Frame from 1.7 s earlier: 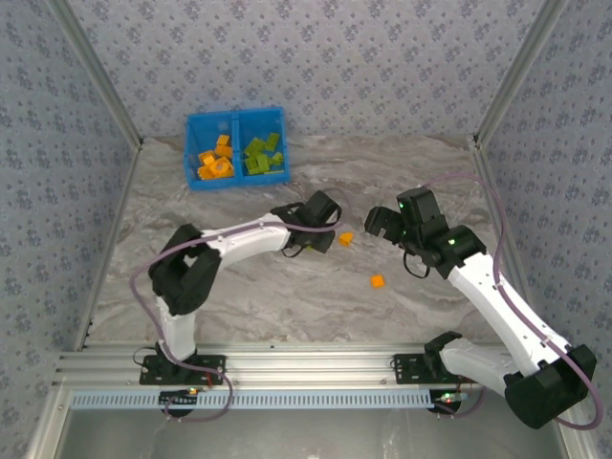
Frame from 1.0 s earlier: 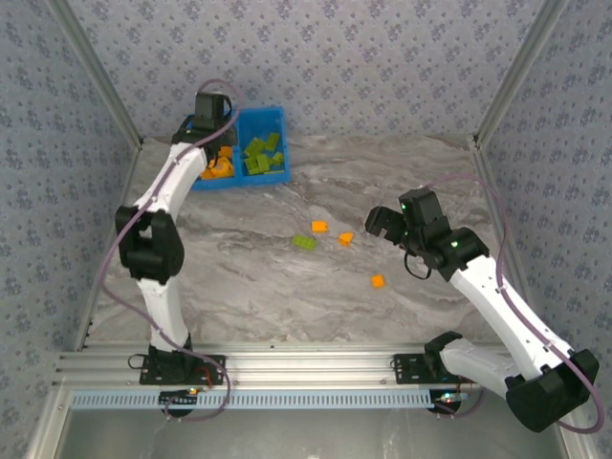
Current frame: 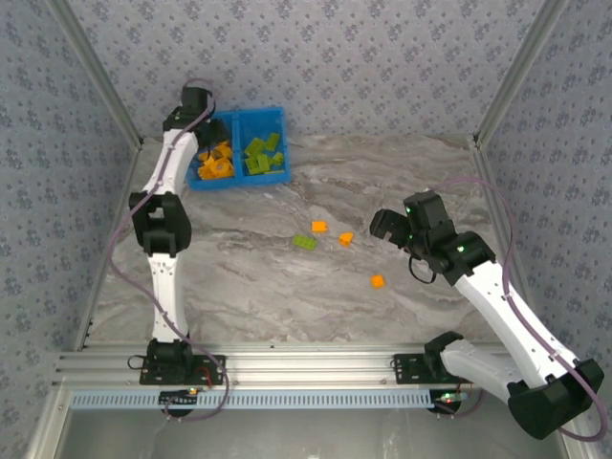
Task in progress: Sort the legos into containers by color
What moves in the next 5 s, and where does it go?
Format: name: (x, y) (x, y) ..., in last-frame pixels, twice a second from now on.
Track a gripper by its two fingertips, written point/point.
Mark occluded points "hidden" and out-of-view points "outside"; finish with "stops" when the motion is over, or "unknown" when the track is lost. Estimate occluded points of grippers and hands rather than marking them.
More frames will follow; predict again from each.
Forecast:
orange lego brick: (346, 238) (346, 238) (346, 238) hidden hidden (329, 206) hidden hidden (220, 164) stops
robot's left gripper: (208, 140)/(221, 134) (257, 142)/(273, 139) (320, 229)/(342, 239) (335, 236)/(354, 246) (338, 238)/(346, 243) (295, 183)/(305, 185) (211, 146)/(220, 144) (209, 161)/(220, 157) (205, 151)/(219, 145) (276, 198)/(295, 196) (302, 222)/(325, 221)
robot's right gripper: (379, 223)/(413, 238) (378, 222)/(412, 237) (384, 227)/(416, 244) (390, 229)/(422, 247) stops

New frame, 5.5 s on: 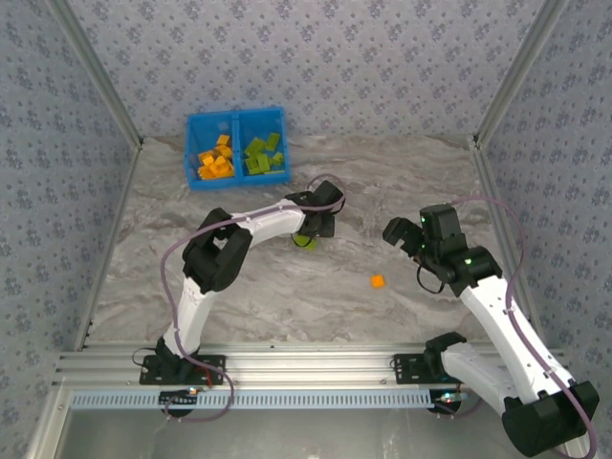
robot's left gripper: (311, 229)/(326, 229) (306, 227)/(317, 228) (229, 147)/(241, 144) (204, 141)/(215, 136) (207, 150)/(222, 142) (223, 133)/(242, 125) (338, 238)/(356, 253) (366, 263)/(382, 286) (372, 275)/(382, 290) (368, 273)/(373, 280) (294, 155)/(303, 157)
robot's right gripper: (392, 231)/(421, 251) (392, 231)/(422, 251) (392, 231)/(421, 251) (396, 232)/(425, 253) (397, 233)/(427, 253) (398, 232)/(427, 253) (420, 228)/(449, 251) (428, 226)/(455, 251) stops

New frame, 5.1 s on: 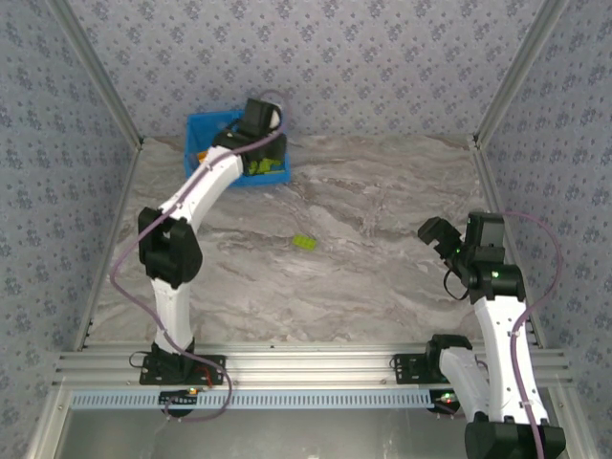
green lego brick: (304, 242) (304, 242) (304, 242) (304, 242) (304, 242) (304, 242) hidden hidden hidden hidden (269, 165)
robot's left gripper: (270, 143)/(279, 144) (207, 143)/(216, 140) (208, 148)/(222, 141) (207, 136)/(232, 128) (229, 216)/(262, 222) (222, 235)/(255, 237) (221, 233)/(254, 235) (209, 229)/(244, 230) (208, 233)/(242, 233) (204, 236)/(239, 234) (173, 231)/(211, 224)
robot's right gripper: (427, 230)/(452, 255) (428, 233)/(453, 259) (421, 228)/(447, 251) (337, 243)/(368, 229) (298, 247)/(318, 224) (304, 251)/(313, 238) (305, 246)/(310, 240) (261, 181)/(269, 180) (252, 165)/(259, 165) (245, 156)/(264, 157) (276, 150)/(307, 147)

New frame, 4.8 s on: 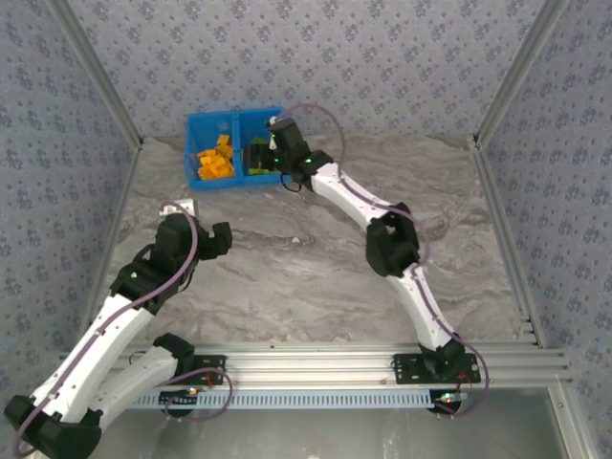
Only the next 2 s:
robot's left gripper: (183, 233)/(221, 227) (156, 236)/(193, 226) (152, 244)/(187, 235) (167, 234)/(201, 229) (172, 223)/(204, 219)
robot's right gripper: (248, 154)/(272, 155) (355, 175)/(393, 173) (426, 222)/(460, 231) (413, 220)/(447, 224) (412, 217)/(445, 221)

